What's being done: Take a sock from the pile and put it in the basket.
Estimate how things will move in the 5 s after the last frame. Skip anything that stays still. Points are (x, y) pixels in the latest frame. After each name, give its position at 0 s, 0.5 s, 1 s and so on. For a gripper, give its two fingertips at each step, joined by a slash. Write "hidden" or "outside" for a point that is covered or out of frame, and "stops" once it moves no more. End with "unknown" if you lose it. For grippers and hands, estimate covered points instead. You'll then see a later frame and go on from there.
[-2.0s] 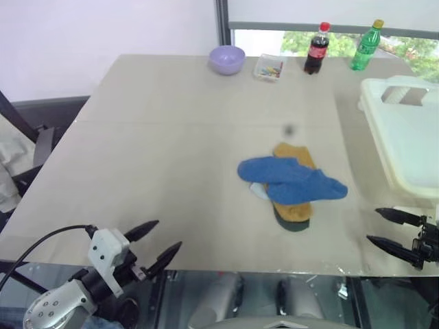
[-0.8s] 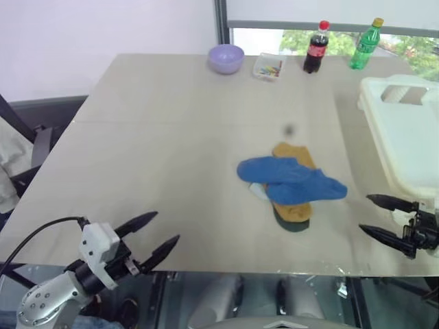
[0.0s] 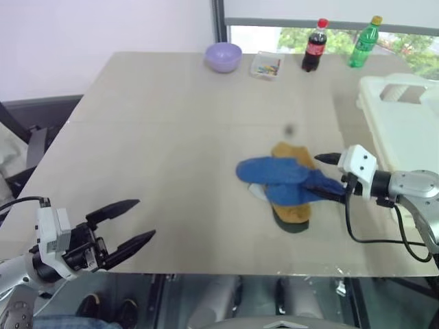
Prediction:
blue sock: (272, 170) (268, 169) (268, 169) (263, 169) (218, 184) (171, 221) (198, 219) (209, 226) stops
blue sock: (304, 187) (300, 186) (300, 186) (298, 186) (295, 185) (289, 183) (289, 182) (290, 182) (290, 182) (290, 182) (282, 181)
left gripper: (140, 200)/(156, 230) (141, 201)/(158, 230) (143, 201)/(160, 231) (145, 203)/(162, 232) (143, 191)/(158, 219) (132, 195)/(151, 221) (135, 186)/(152, 212) (149, 191)/(161, 219) (152, 197)/(162, 227) (155, 204)/(163, 235) (156, 206)/(163, 238)
right gripper: (314, 157)/(304, 188) (304, 165)/(298, 190) (301, 175)/(300, 180) (287, 167)/(286, 170) (210, 180)/(210, 184) (201, 191)/(202, 195) (233, 206)/(233, 217) (264, 191)/(262, 226) (266, 187)/(265, 211) (269, 183)/(268, 195) (261, 178)/(260, 188)

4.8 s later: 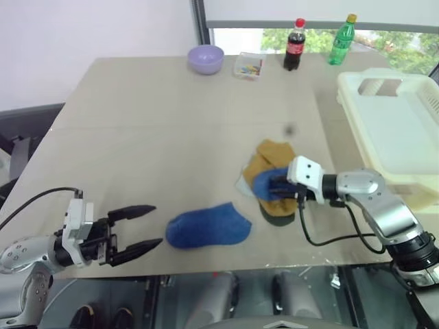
blue sock: (209, 226) (208, 226) (208, 227) (206, 227) (202, 228) stops
blue sock: (289, 182) (270, 180) (250, 177) (219, 176) (181, 182) (180, 182) (178, 182) (178, 181) (180, 178) (182, 177) (187, 180)
left gripper: (156, 207)/(163, 239) (156, 205)/(164, 237) (156, 204)/(164, 235) (155, 204)/(163, 235) (151, 202)/(160, 233) (136, 171)/(152, 187) (127, 173)/(145, 187) (130, 176)/(150, 188) (146, 176)/(160, 186) (156, 180)/(163, 185) (162, 188)/(165, 190)
right gripper: (270, 180)/(269, 191) (248, 175)/(248, 183) (226, 170)/(227, 176) (195, 171)/(195, 174) (169, 169)/(178, 175) (215, 178)/(211, 193) (210, 180)/(209, 188) (208, 182)/(208, 186) (208, 182)/(208, 186) (209, 179)/(209, 183) (212, 183)/(212, 186)

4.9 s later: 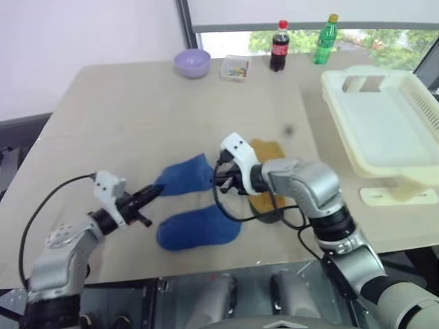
blue sock: (199, 228) (201, 228) (204, 227) (204, 228) (205, 229) (205, 229) (205, 229) (205, 227) (205, 223) stops
blue sock: (185, 176) (194, 196) (203, 217) (205, 223) (205, 225) (205, 225) (205, 225) (205, 223) (205, 219) (207, 220) (209, 221)
left gripper: (162, 184)/(165, 186) (165, 202)/(168, 205) (167, 220)/(171, 223) (169, 226)/(173, 229) (171, 228)/(176, 232) (173, 230)/(177, 233) (173, 229)/(179, 236) (168, 224)/(179, 237) (162, 218)/(177, 231) (171, 214)/(182, 225) (181, 212)/(193, 222)
right gripper: (210, 178)/(210, 182) (223, 200)/(222, 203) (235, 222)/(235, 225) (238, 230)/(237, 233) (231, 224)/(229, 232) (216, 207)/(212, 224) (212, 209)/(207, 231) (217, 213)/(210, 240) (219, 210)/(209, 239) (215, 192)/(211, 225) (215, 197)/(211, 227)

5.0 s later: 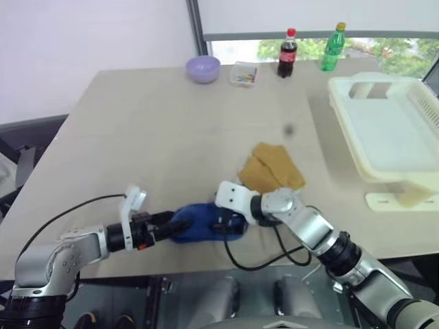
blue sock: (209, 223) (209, 224) (209, 225) (209, 225) (214, 222) (221, 213) (221, 214) (226, 215) (231, 215) stops
blue sock: (209, 221) (209, 222) (209, 222) (209, 222) (213, 218) (219, 209) (219, 210) (225, 212) (230, 213) stops
left gripper: (181, 212)/(193, 222) (181, 214)/(192, 223) (182, 215)/(191, 224) (185, 217)/(194, 224) (204, 213)/(209, 216) (219, 190)/(222, 193) (214, 191)/(217, 195) (226, 190)/(229, 193) (237, 188)/(240, 191) (244, 195)/(247, 198) (243, 198)/(246, 201)
right gripper: (215, 197)/(211, 227) (213, 201)/(210, 226) (212, 205)/(209, 226) (211, 208)/(209, 225) (212, 207)/(210, 224) (219, 206)/(217, 221) (222, 206)/(220, 221) (236, 202)/(234, 217) (251, 197)/(248, 214) (261, 197)/(245, 218) (250, 207)/(234, 219)

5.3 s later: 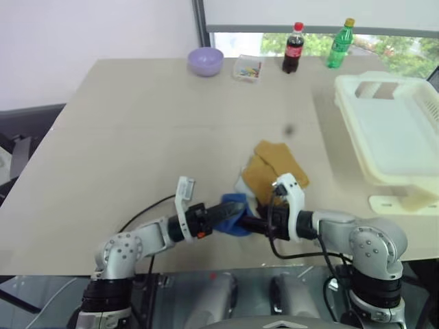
blue sock: (233, 217) (230, 218) (232, 217) (233, 218) (233, 218) (233, 218) (232, 218) (231, 221) (236, 203) (243, 183) (298, 148)
blue sock: (232, 215) (229, 216) (231, 215) (232, 216) (233, 216) (232, 216) (231, 216) (230, 219) (236, 201) (243, 181) (298, 147)
left gripper: (241, 203)/(245, 206) (234, 206)/(237, 209) (235, 205)/(238, 208) (234, 208)/(237, 211) (235, 209)/(239, 215) (235, 209)/(239, 214) (234, 209)/(238, 214) (231, 208)/(235, 212) (219, 190)/(230, 206) (217, 171)/(233, 196) (251, 153)/(265, 181)
right gripper: (254, 209)/(237, 221) (239, 209)/(229, 219) (239, 204)/(237, 208) (239, 200)/(237, 204) (238, 206)/(237, 209) (234, 208)/(233, 212) (225, 204)/(224, 208) (231, 212)/(231, 217) (238, 195)/(238, 199) (247, 177)/(247, 179) (304, 142)/(304, 145)

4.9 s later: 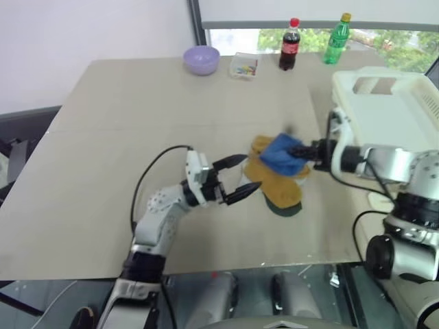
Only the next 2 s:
blue sock: (283, 156) (356, 117) (385, 116) (385, 127) (387, 129)
blue sock: (283, 154) (356, 116) (385, 116) (385, 126) (387, 128)
left gripper: (248, 156)/(262, 182) (266, 145)/(279, 174) (271, 141)/(283, 171) (251, 154)/(264, 181) (213, 196)/(230, 217)
right gripper: (288, 149)/(288, 152) (366, 112)/(366, 117) (400, 108)/(399, 113) (388, 112)/(398, 137) (324, 191)/(309, 204)

